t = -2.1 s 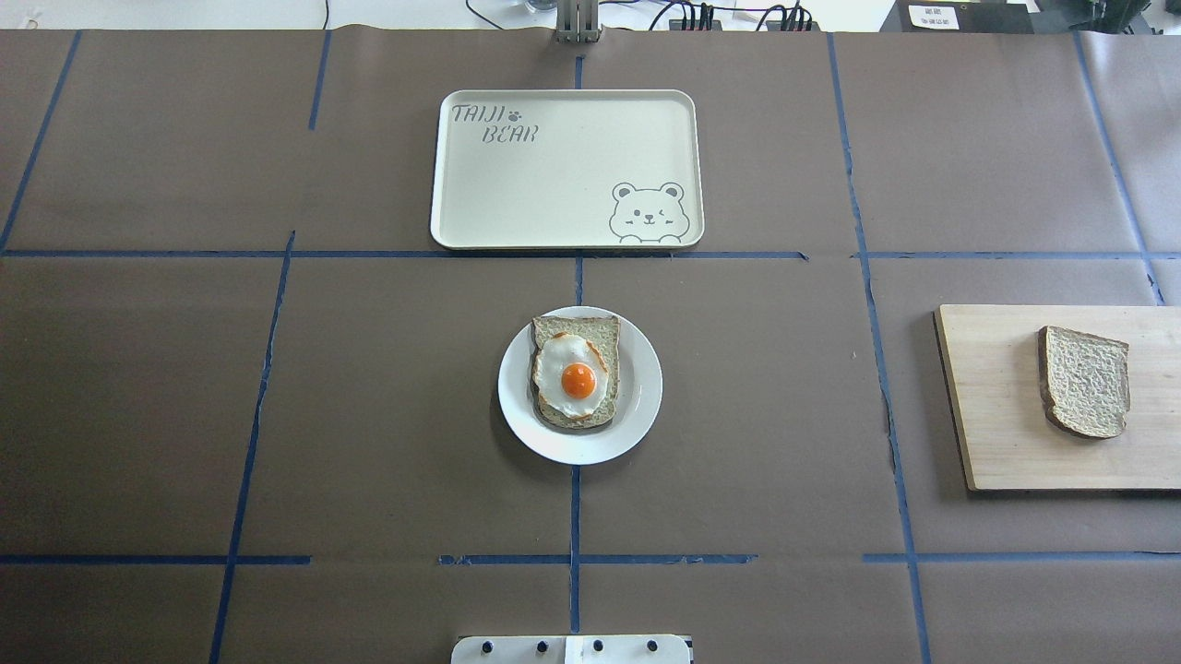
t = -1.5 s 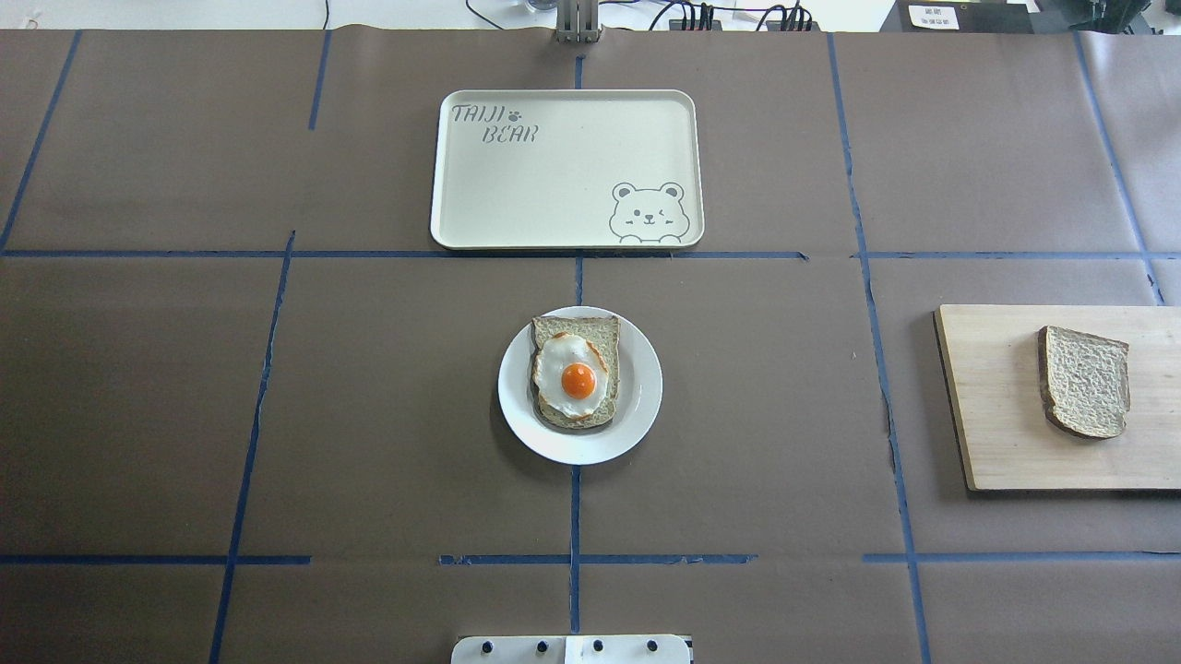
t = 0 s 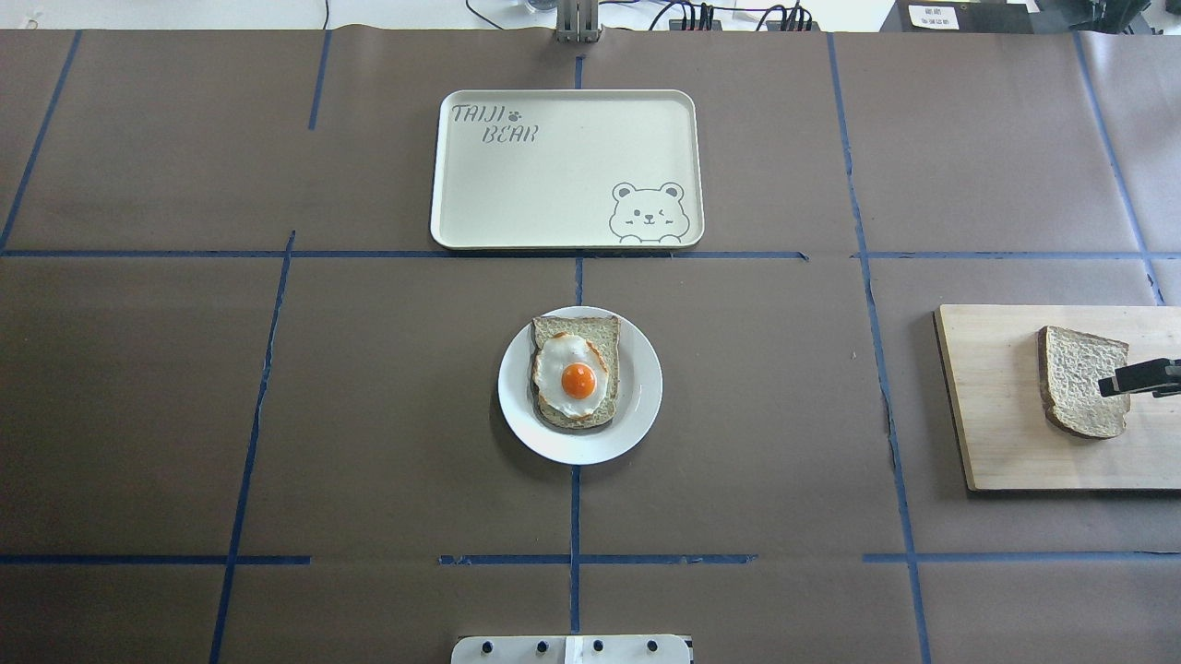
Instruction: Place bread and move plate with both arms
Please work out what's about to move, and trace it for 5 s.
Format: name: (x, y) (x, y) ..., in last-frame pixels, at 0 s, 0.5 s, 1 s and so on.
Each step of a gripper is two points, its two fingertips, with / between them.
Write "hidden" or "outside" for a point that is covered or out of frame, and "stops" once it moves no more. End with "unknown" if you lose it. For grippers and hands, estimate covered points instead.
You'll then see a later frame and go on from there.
plain bread slice: (1085, 382) (1085, 382) (1085, 382) (1083, 382) (1074, 385) (1059, 387) (1045, 383) (1019, 359) (958, 307) (853, 286) (684, 307)
robot's right gripper: (1099, 388)/(1147, 388) (1091, 398)/(1136, 398) (1090, 401)/(1130, 402) (1095, 403)/(1114, 403) (1101, 402)/(1106, 402) (1096, 400)/(1098, 400) (1092, 392)/(1093, 392) (1086, 373)/(1087, 373) (1047, 323)/(1047, 323) (899, 263)/(900, 264) (696, 288)/(697, 289)

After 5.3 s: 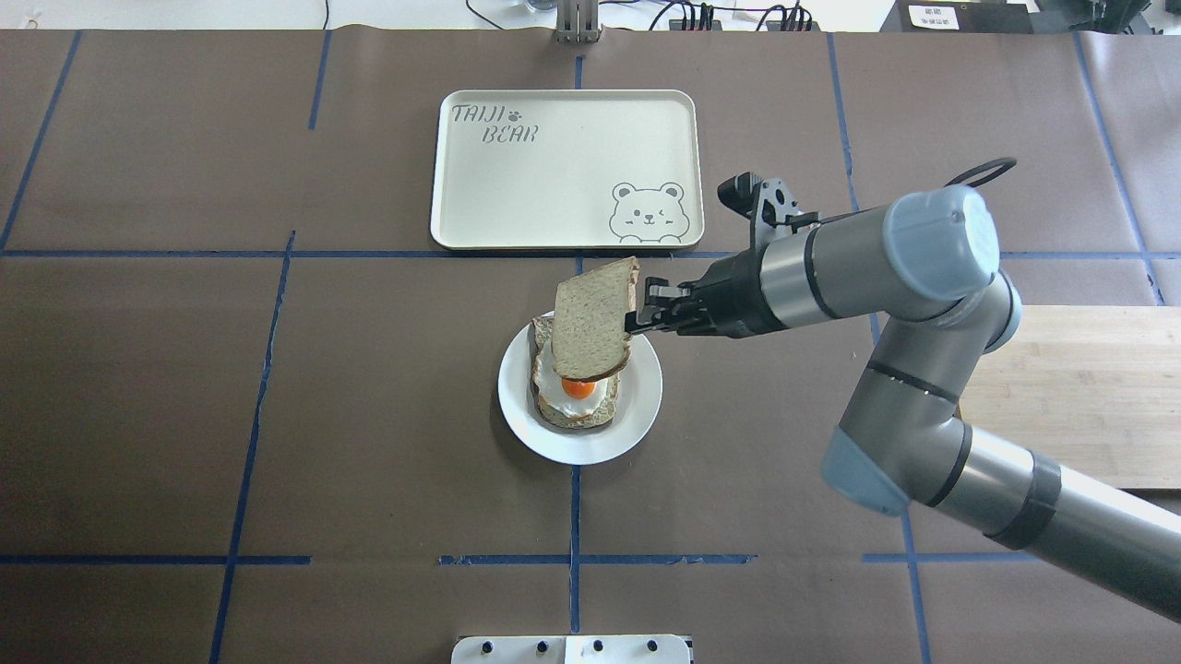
plain bread slice: (594, 319) (570, 352) (556, 373) (564, 369) stops
robot's right gripper: (627, 325)/(628, 325) (585, 375)/(586, 375) (584, 383)/(585, 384) (599, 379)/(600, 379) (604, 383)/(606, 383) (605, 383)/(613, 385) (621, 346)/(672, 355) (731, 267)/(794, 273) (940, 239)/(1002, 228) outside outside

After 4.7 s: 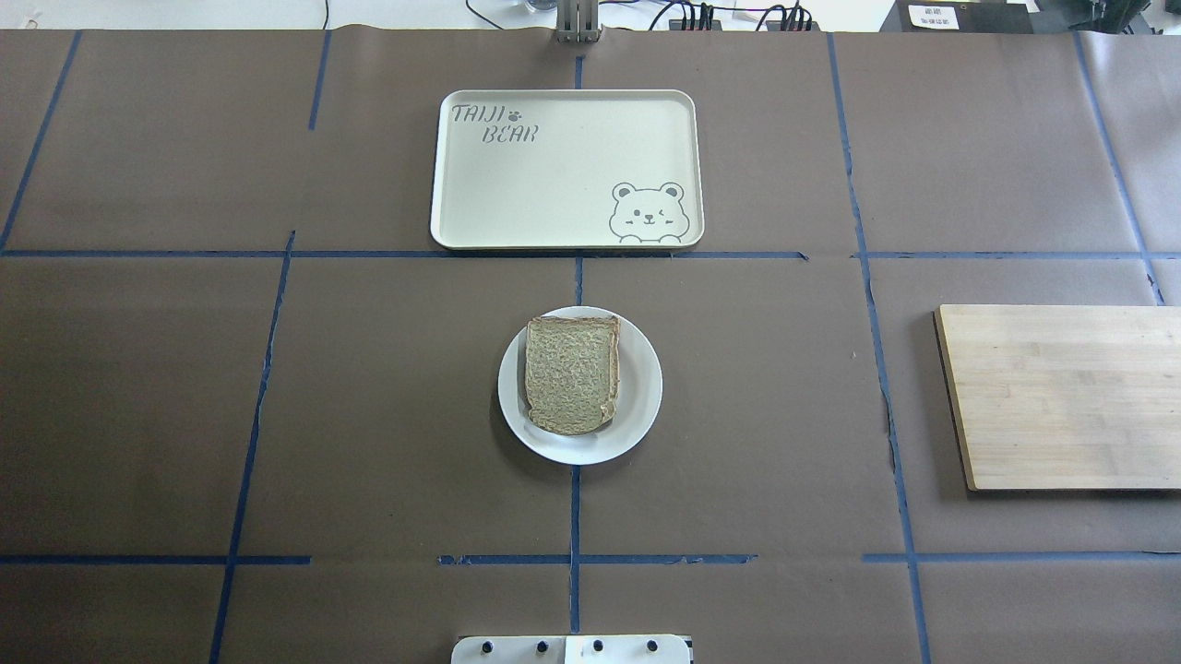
robot's left gripper: outside (33, 254)/(86, 255) (241, 314)/(290, 306) (362, 362)/(405, 346) (455, 393)/(491, 373) (492, 413)/(526, 395) (501, 413)/(524, 401) (498, 410)/(522, 398) (496, 400)/(518, 389) (499, 399)/(514, 392) (513, 396)/(522, 392)

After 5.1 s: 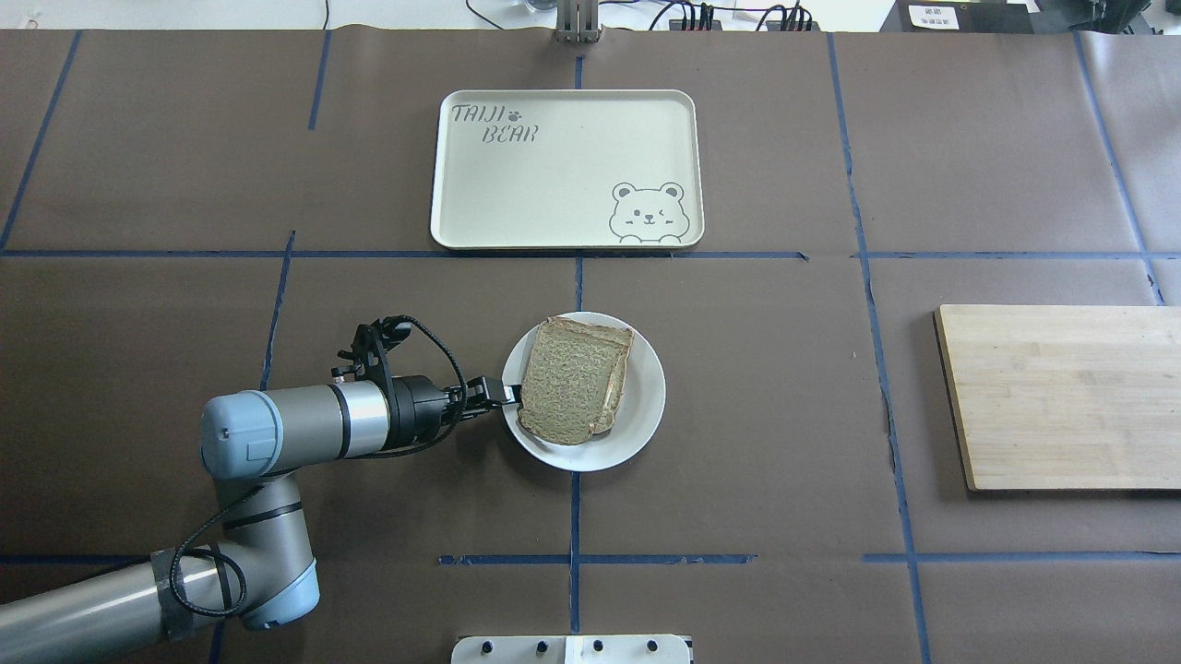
plain bread slice: (570, 380) (586, 371) (597, 361) (578, 256) (552, 137) (536, 112) (559, 106) (573, 118) (572, 129) stops
white round plate: (583, 391) (594, 383) (603, 374) (586, 268) (563, 148) (545, 123) (565, 118) (573, 127) stops
bread slice with egg topping: (581, 378) (593, 370) (603, 361) (583, 257) (557, 140) (536, 118) (556, 112) (563, 118) stops
robot's left gripper: (516, 396)/(525, 391) (528, 394)/(533, 391) (538, 363)/(540, 361) (524, 273)/(526, 271) (506, 167)/(507, 164) (491, 140)/(492, 137) (521, 136)/(522, 132) (524, 144)/(530, 130) (485, 186)/(509, 140) (440, 203)/(489, 171) (345, 199)/(409, 195)

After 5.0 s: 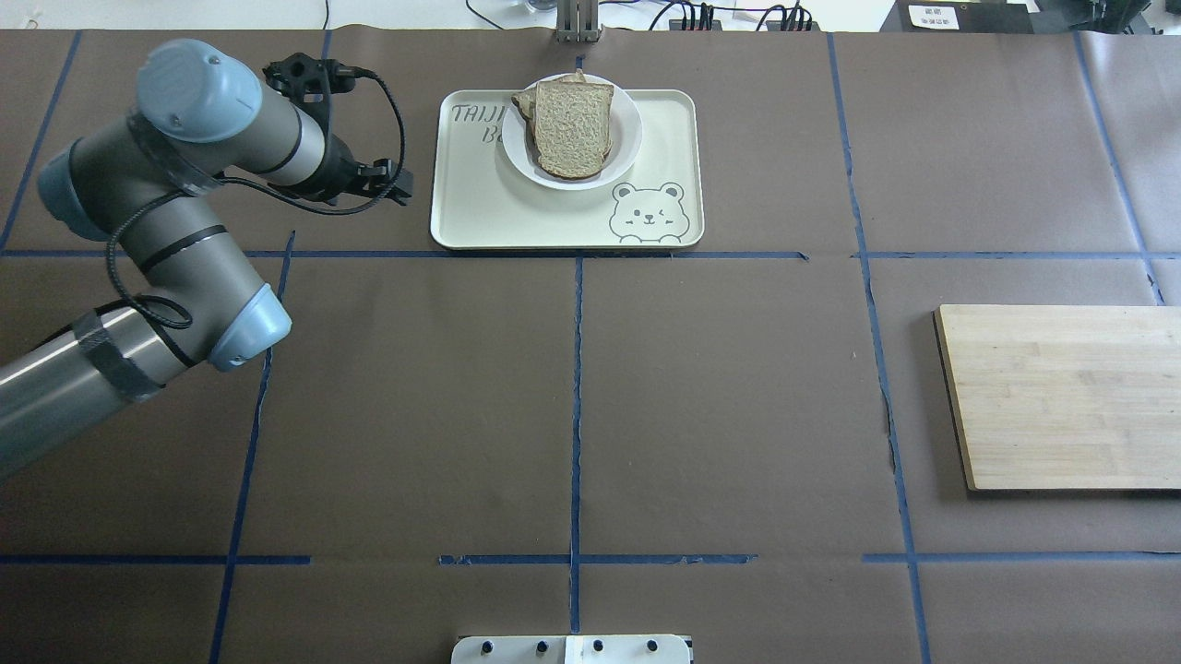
robot's left gripper: (348, 200)/(412, 195) (182, 188)/(251, 209) outside/(12, 207) outside outside outside outside stops

